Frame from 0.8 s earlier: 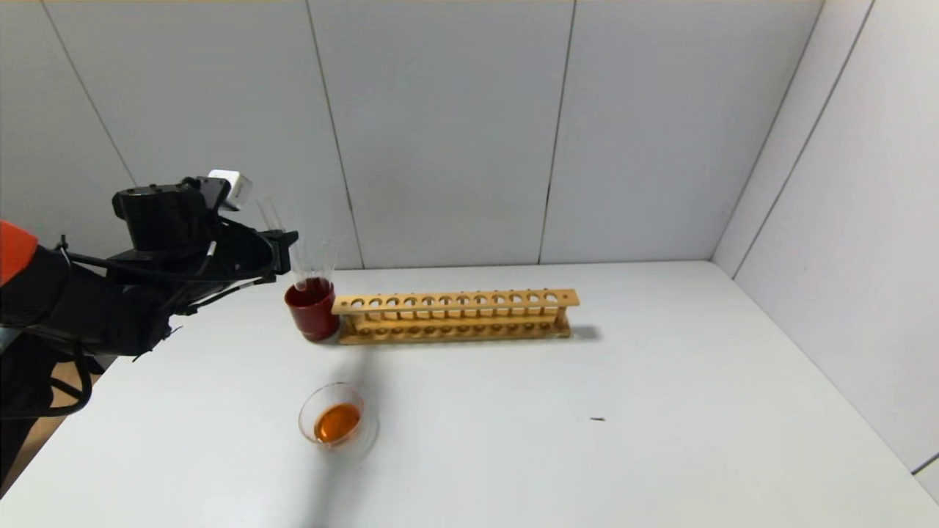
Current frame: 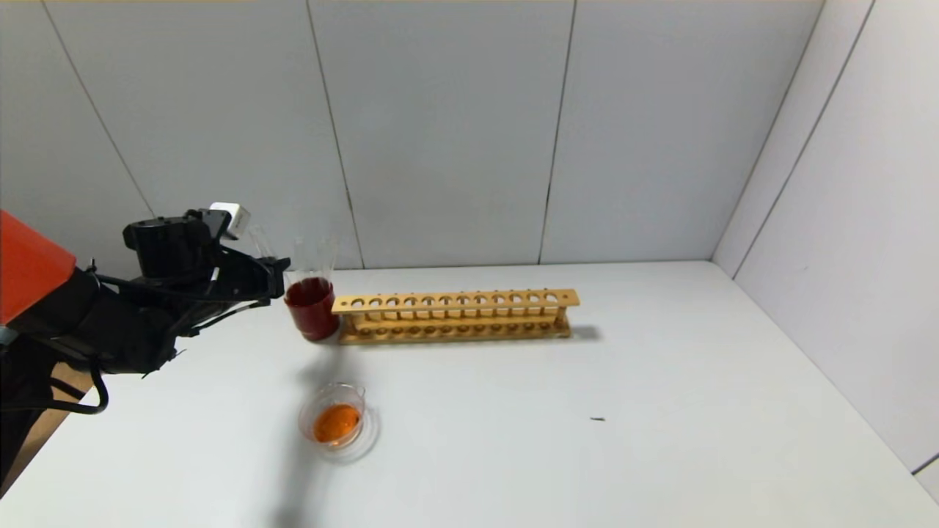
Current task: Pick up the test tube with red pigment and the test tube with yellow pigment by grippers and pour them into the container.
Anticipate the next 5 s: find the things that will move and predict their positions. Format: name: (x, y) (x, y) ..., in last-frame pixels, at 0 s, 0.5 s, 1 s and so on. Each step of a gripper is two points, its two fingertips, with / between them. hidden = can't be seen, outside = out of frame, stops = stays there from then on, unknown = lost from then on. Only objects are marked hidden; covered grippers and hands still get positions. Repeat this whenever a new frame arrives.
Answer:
clear glass test tube: (283, 268) (288, 275) (293, 281) (298, 287) stops
robot's left gripper: (279, 263)/(288, 263) (293, 269)/(301, 270) (291, 264)/(312, 266) (274, 238)/(324, 244) (232, 154)/(293, 160) (6, 30)/(110, 42) outside outside outside outside outside

